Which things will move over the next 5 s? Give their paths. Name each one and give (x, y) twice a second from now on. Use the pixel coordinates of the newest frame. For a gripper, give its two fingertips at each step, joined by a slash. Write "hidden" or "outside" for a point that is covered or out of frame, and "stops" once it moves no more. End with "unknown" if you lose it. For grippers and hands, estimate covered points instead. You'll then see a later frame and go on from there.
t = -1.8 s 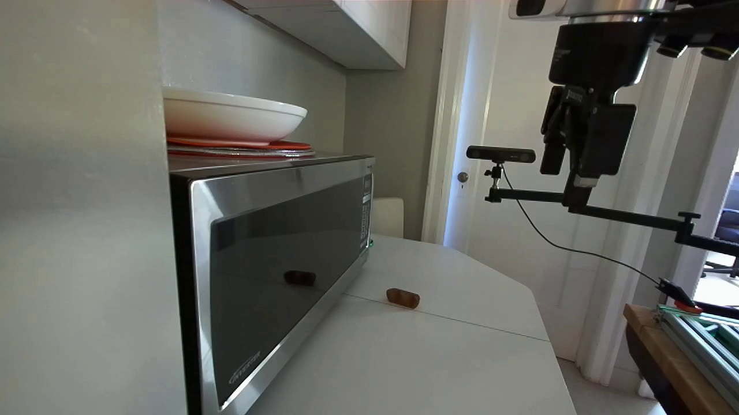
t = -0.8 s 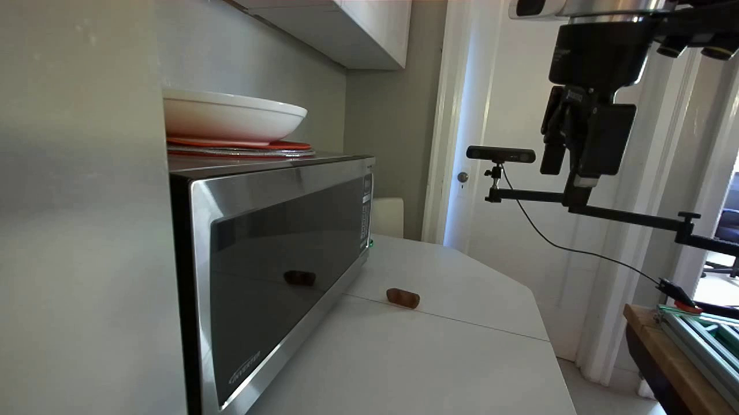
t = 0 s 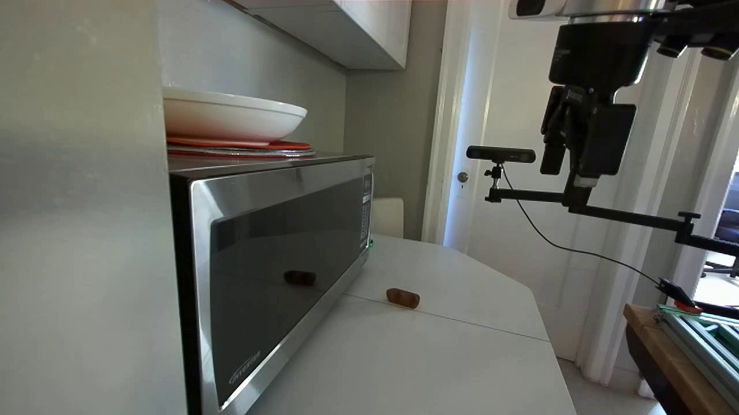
gripper: (547, 173)/(569, 203) (547, 173)/(569, 203) (547, 173)/(569, 203) (547, 173)/(569, 203) (547, 173)/(569, 203) (547, 173)/(569, 203) (547, 173)/(569, 203) (547, 173)/(569, 203) (541, 170)/(553, 192) (517, 141)/(501, 136) (515, 141)/(497, 132)

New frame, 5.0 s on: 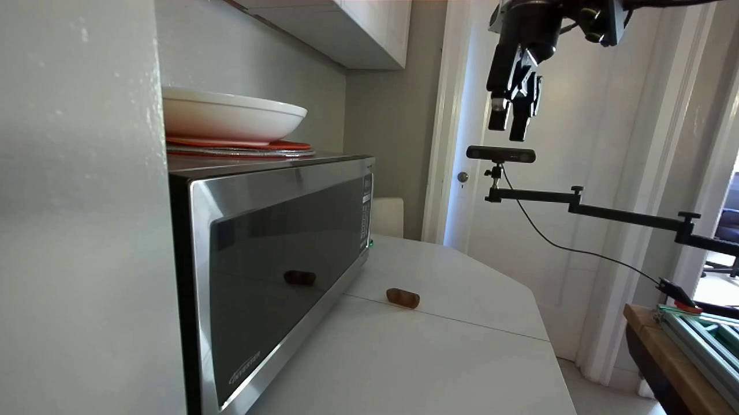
gripper: (515, 141)/(497, 132) (483, 155)/(470, 150) (463, 177)/(452, 177) (454, 193)/(442, 198) (447, 203)/(434, 209) (441, 205)/(425, 212) (441, 212)/(426, 219) (434, 231)/(419, 241) (424, 247)/(408, 259) (417, 257)/(401, 270) (417, 267)/(401, 282)

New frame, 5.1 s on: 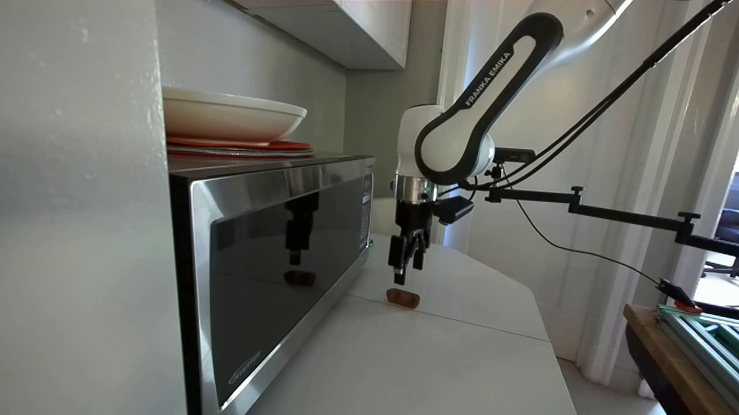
brown wooden block: (403, 299) (403, 299) (403, 299) (403, 299) (403, 298) (403, 296) (406, 287) (412, 274) (439, 249) (457, 202) (458, 160)
gripper: (417, 269)/(401, 284) (414, 277)/(398, 293) (414, 280)/(398, 297) (412, 284)/(396, 300) (407, 293)/(400, 301) (405, 295)/(400, 300) (400, 287)/(396, 292) (413, 273)/(408, 278) (438, 248)/(435, 253) (464, 205)/(463, 208) (462, 161)/(460, 161)

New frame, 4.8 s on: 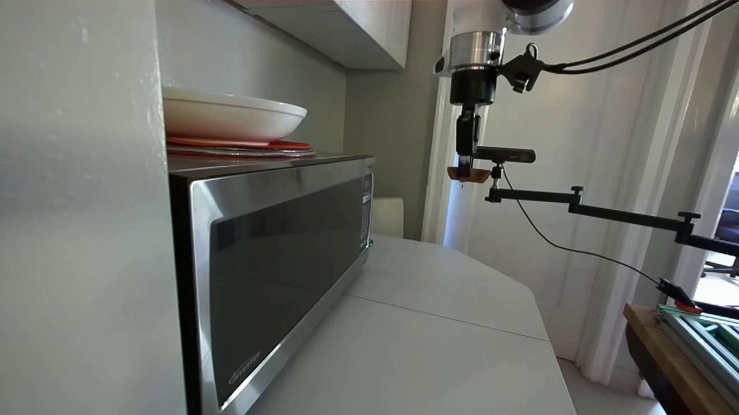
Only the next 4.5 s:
brown wooden block: (468, 174) (445, 140) (423, 110) (397, 109) (373, 112) (359, 122) (353, 135) (352, 141) (351, 143) (352, 147)
gripper: (465, 176)/(464, 177) (449, 139)/(446, 138) (422, 115)/(417, 111) (398, 112)/(393, 109) (374, 116)/(369, 114) (361, 128)/(355, 125) (355, 139)/(349, 137) (355, 145)/(348, 143) stops

